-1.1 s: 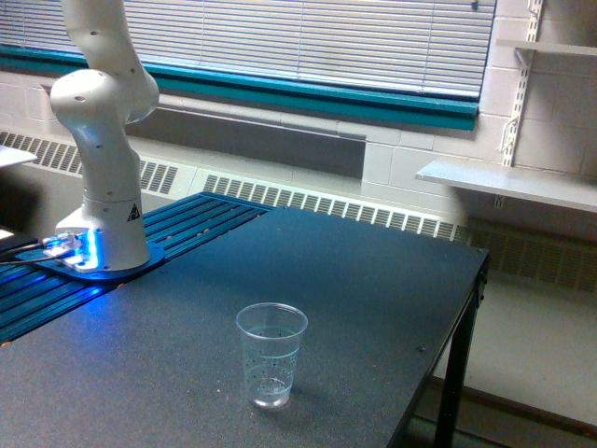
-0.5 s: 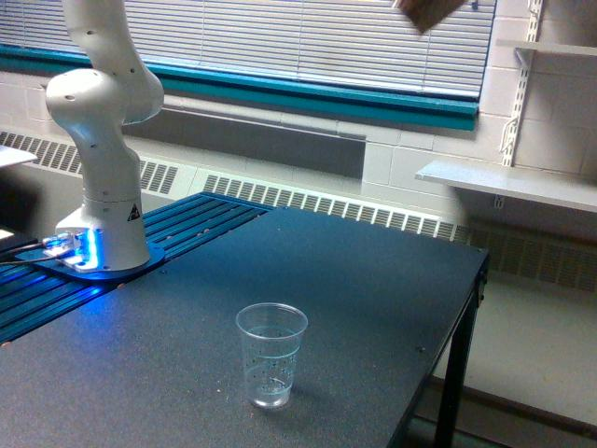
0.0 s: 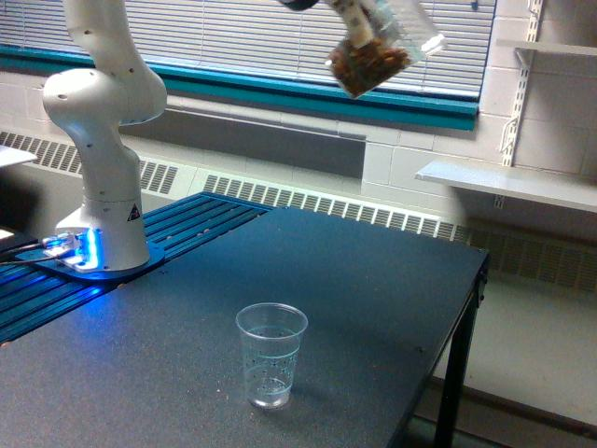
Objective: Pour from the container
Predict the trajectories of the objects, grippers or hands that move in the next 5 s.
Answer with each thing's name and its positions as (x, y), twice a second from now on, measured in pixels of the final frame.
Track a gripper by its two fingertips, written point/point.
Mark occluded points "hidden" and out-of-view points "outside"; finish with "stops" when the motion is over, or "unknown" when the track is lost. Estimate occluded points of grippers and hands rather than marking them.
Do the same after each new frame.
clear glass container: (384, 45) (342, 69) (304, 129) (266, 175) (237, 205) (220, 227) (210, 237) (206, 244) (207, 249) stops
brown almonds: (368, 67) (325, 94) (281, 152) (245, 193) (218, 220) (200, 237) (194, 245) (191, 252) (194, 257) (197, 259) (201, 263)
gripper: (377, 59)/(380, 61) (338, 84)/(341, 86) (298, 141)/(301, 142) (262, 186)/(265, 186) (230, 217)/(233, 217) (215, 233)/(218, 233) (206, 244)/(209, 244) (202, 251)/(204, 252) stops

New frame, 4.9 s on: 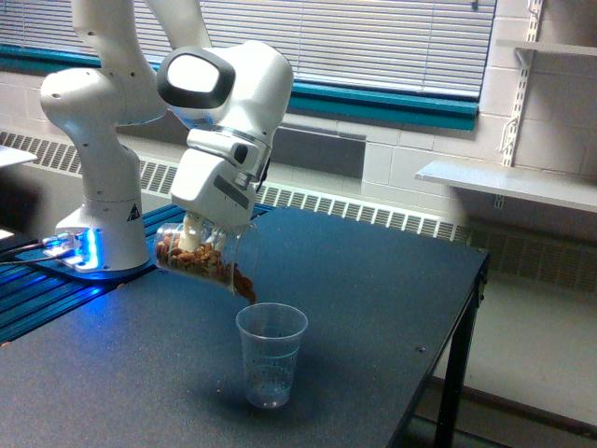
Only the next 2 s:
clear glass container: (206, 252) (207, 251) (206, 248) (206, 244) (208, 239)
brown almonds: (199, 260) (210, 275) (229, 307) (250, 342) (262, 362)
gripper: (202, 255)/(204, 256) (204, 254)/(206, 255) (202, 251)/(204, 252) (201, 247)/(203, 248) (203, 241)/(205, 242)

